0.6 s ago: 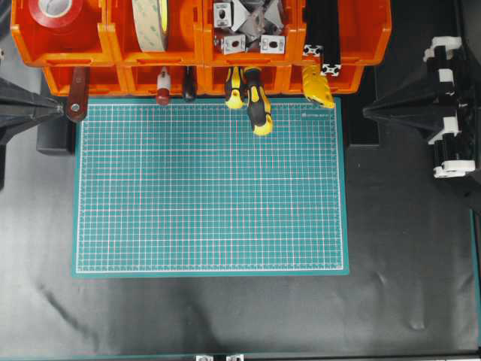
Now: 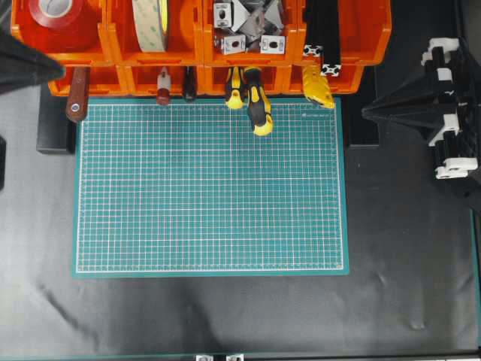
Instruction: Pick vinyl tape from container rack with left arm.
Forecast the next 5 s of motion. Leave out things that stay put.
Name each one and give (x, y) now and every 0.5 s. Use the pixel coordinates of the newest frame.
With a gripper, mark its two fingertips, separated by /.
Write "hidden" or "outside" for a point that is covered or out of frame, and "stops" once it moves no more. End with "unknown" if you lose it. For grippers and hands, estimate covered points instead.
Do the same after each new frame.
red vinyl tape roll: (56, 5) (56, 5) (56, 5) (54, 5) (55, 5) hidden (79, 112) (146, 176) (178, 207) (185, 216) (189, 222)
robot's left gripper: (65, 63)/(65, 70) (50, 21)/(51, 30) outside/(58, 53) (59, 7)/(64, 68) (67, 16)/(68, 35) outside/(54, 11) (86, 138)/(80, 161) (161, 203)/(155, 221) (172, 212)/(169, 227) (178, 208)/(172, 235) (183, 192)/(173, 243)
robot's right gripper: (372, 114)/(371, 104) (372, 117)/(371, 107) (373, 122)/(371, 112) (373, 125)/(372, 115) (373, 125)/(372, 115) (373, 125)/(371, 115) (376, 124)/(374, 114) stops

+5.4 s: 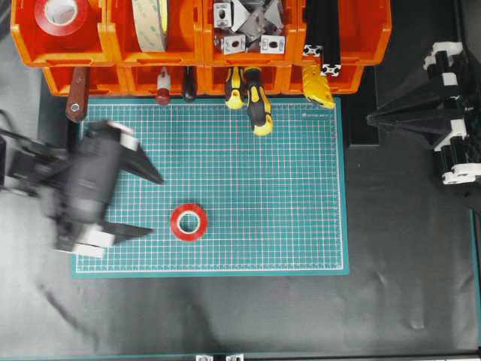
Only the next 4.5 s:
robot's left gripper: (161, 177)/(148, 234) (79, 142)/(59, 209) (31, 124)/(8, 193) (31, 125)/(8, 194) (31, 125)/(7, 193) (31, 124)/(8, 193) (31, 124)/(7, 193) (31, 124)/(7, 193) (23, 120)/outside (18, 115)/outside
robot's right gripper: (379, 120)/(377, 110) (381, 119)/(379, 109) (381, 119)/(379, 109) (381, 119)/(379, 109) (381, 119)/(379, 109) (381, 119)/(379, 109) (379, 123)/(377, 113) (387, 123)/(385, 114) (389, 124)/(388, 115) (395, 123)/(393, 113)

